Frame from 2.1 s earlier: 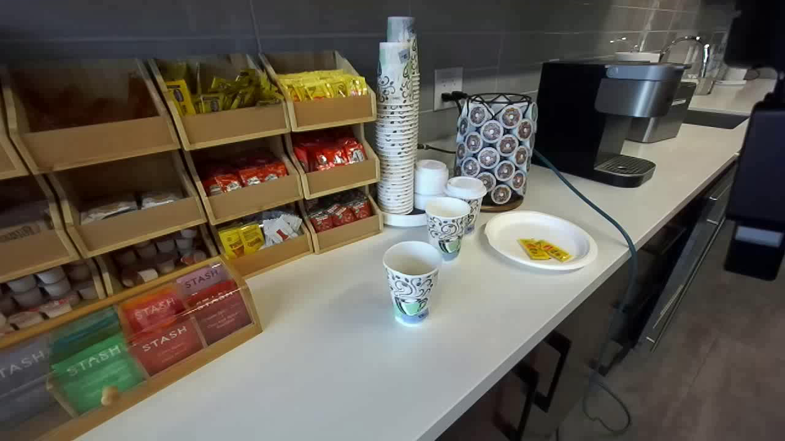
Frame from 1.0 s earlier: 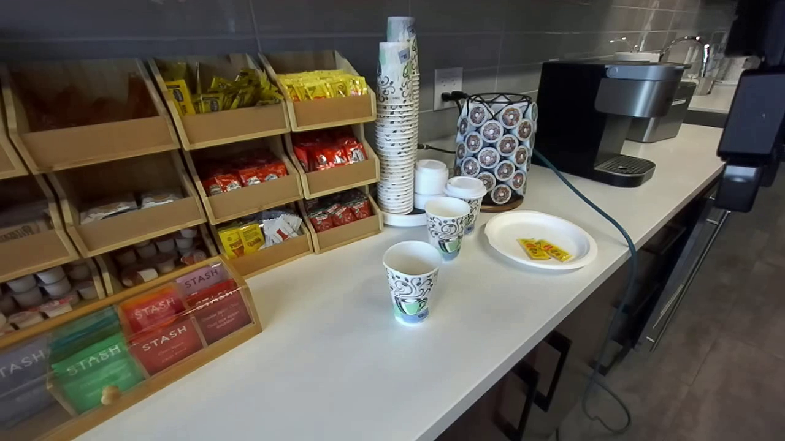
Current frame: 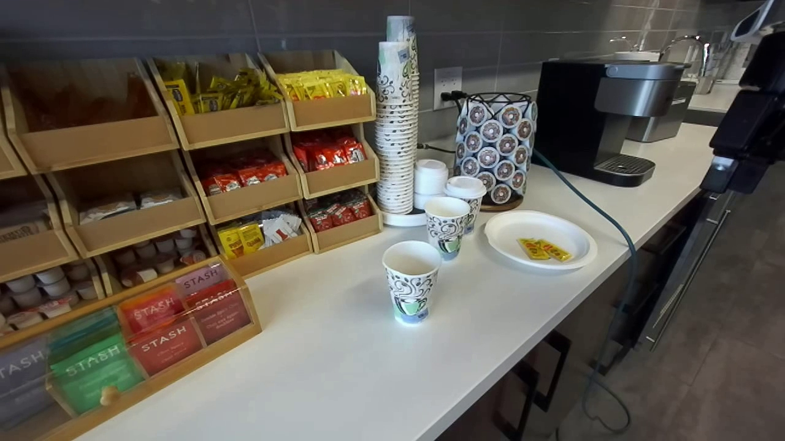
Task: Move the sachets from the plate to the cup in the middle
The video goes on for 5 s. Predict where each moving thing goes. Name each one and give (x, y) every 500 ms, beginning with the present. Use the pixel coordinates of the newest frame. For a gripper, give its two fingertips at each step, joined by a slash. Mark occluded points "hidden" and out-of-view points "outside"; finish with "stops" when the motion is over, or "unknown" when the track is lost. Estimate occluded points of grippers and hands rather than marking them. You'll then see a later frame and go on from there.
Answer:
gripper: (738, 192)/(712, 194) (738, 192)/(712, 194) (713, 182)/(687, 184) (651, 194)/(614, 194) (623, 224)/(581, 225) (595, 231)/(554, 231) (575, 232)/(536, 233) (565, 240)/(527, 242) (560, 247)/(527, 248) (553, 246)/(527, 247) (544, 243)/(528, 243)

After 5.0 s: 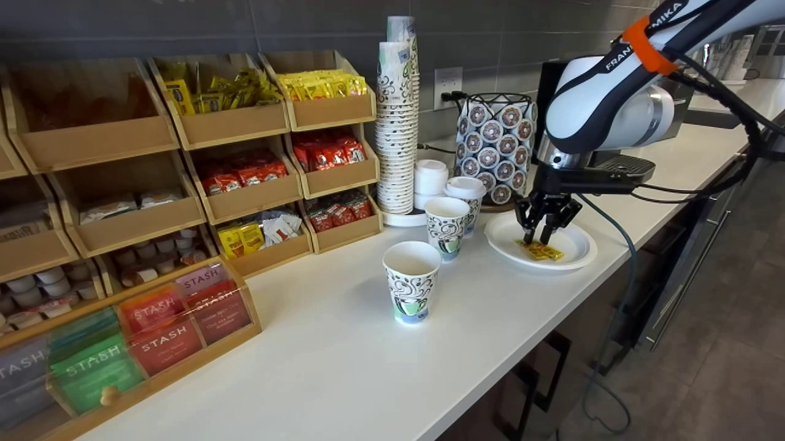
yellow sachet: (537, 250) (535, 250) (535, 250) (532, 250) (531, 247) (534, 238) (531, 215) (509, 178) (484, 163) (471, 168) (457, 174)
yellow sachet with white-green back: (546, 251) (546, 250) (546, 250) (542, 251) (542, 243) (545, 235) (543, 212) (523, 176) (498, 160) (484, 166) (469, 171)
gripper: (544, 243)/(528, 243) (547, 234)/(517, 235) (550, 235)/(514, 239) (542, 243)/(514, 248) (530, 242)/(521, 243) (526, 240)/(525, 240) (529, 217)/(528, 217) (500, 165)/(499, 165) (478, 157)/(477, 157) (471, 160)/(470, 160) (452, 161)/(452, 161)

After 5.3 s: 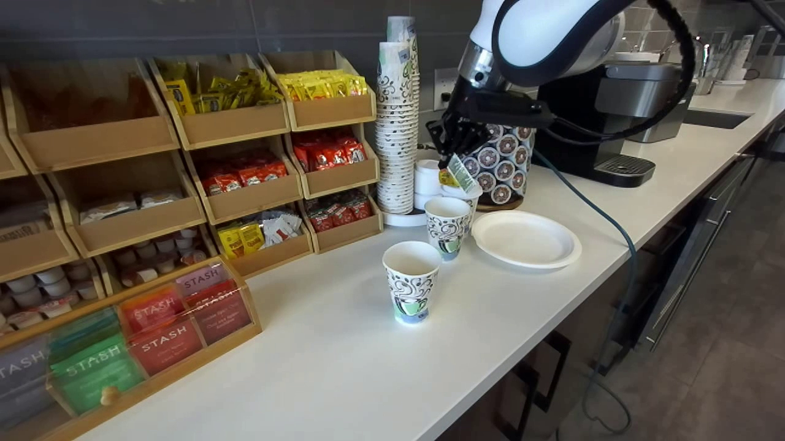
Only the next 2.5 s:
yellow sachet: (450, 176) (444, 190) (439, 202) hidden hidden hidden
yellow sachet with white-green back: (461, 174) (455, 188) (450, 196) hidden hidden hidden
gripper: (444, 169)/(443, 169) (437, 183)/(437, 183) (434, 189)/(434, 189) (444, 188)/(425, 189) (468, 173)/(433, 180) (503, 158)/(471, 166)

